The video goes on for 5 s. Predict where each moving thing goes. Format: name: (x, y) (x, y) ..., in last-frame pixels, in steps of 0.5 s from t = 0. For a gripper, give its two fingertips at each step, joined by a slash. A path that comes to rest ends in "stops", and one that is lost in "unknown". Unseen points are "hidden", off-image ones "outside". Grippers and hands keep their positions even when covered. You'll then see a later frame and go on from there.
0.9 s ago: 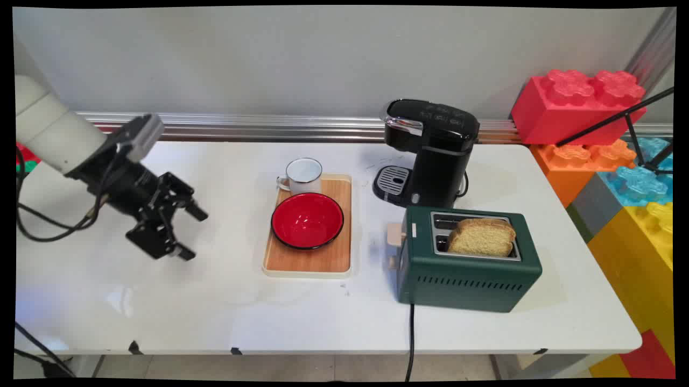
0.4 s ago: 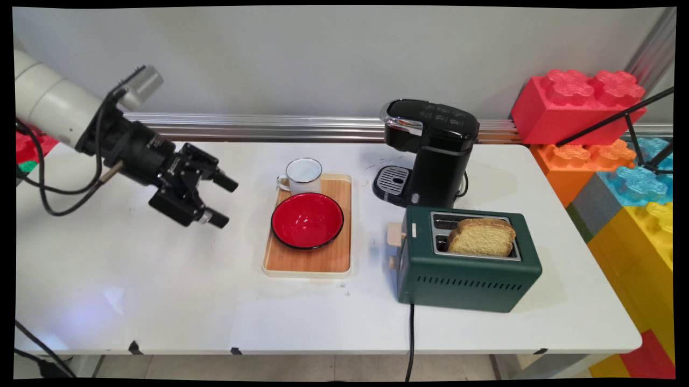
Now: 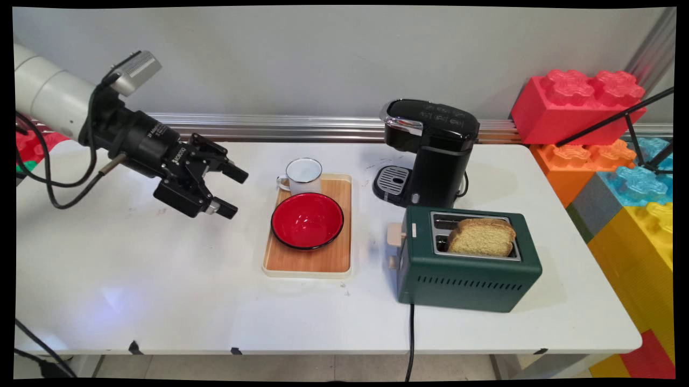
slice of bread: (481, 240) (481, 240) (481, 240) (481, 240) (481, 240) (481, 240) (481, 240) (480, 245) (478, 248) (477, 251) (476, 254)
beige toaster lever: (394, 234) (394, 234) (394, 234) (394, 234) (394, 235) (394, 235) (394, 235) (393, 240) (392, 245) (392, 249) (391, 252)
black robot gripper: (245, 178)/(235, 213) (254, 197)/(249, 210) (272, 204)/(269, 211) (321, 202)/(317, 209) (358, 204)/(354, 211) (380, 214)/(376, 221) (402, 225)/(398, 231) (402, 230)/(399, 237) (403, 236)/(399, 242) (402, 240)/(399, 246) (402, 242)/(399, 248)

